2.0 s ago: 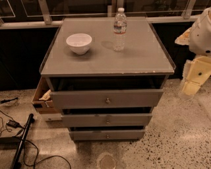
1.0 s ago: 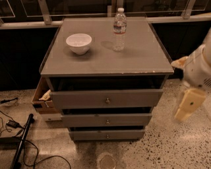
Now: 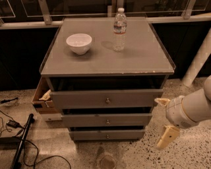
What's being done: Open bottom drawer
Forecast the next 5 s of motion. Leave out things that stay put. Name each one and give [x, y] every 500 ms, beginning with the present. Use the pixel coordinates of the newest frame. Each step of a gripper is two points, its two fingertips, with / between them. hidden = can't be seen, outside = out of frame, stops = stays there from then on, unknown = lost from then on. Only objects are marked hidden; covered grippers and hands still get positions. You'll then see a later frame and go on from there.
robot gripper with yellow fingers: [155, 100]/[158, 149] [151, 112]/[154, 159] [146, 122]/[149, 166] [141, 129]/[145, 168] [140, 133]/[144, 168] [137, 133]/[140, 168] [134, 133]/[136, 167] [134, 132]/[135, 165] [133, 132]/[134, 164] [133, 131]/[133, 162] [131, 131]/[132, 160]

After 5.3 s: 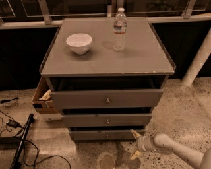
robot gripper with yellow fingers: [131, 130]/[131, 159] [130, 129]/[130, 157] [129, 128]/[129, 156] [129, 128]/[128, 154] [128, 127]/[127, 152] [128, 127]/[125, 150] [127, 127]/[125, 150] [127, 127]/[125, 150] [128, 128]/[127, 151] [129, 129]/[130, 153] [130, 130]/[133, 156]

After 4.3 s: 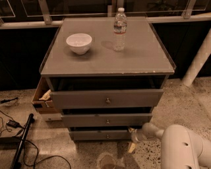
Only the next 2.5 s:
gray drawer with metal knob: [107, 133] [107, 135] [107, 136] [107, 138] [107, 140] [107, 141]
robot gripper with yellow fingers: [129, 128]/[129, 152] [130, 130]/[132, 155] [131, 131]/[135, 158] [132, 137]/[140, 162] [133, 143]/[146, 166] [134, 147]/[149, 168]

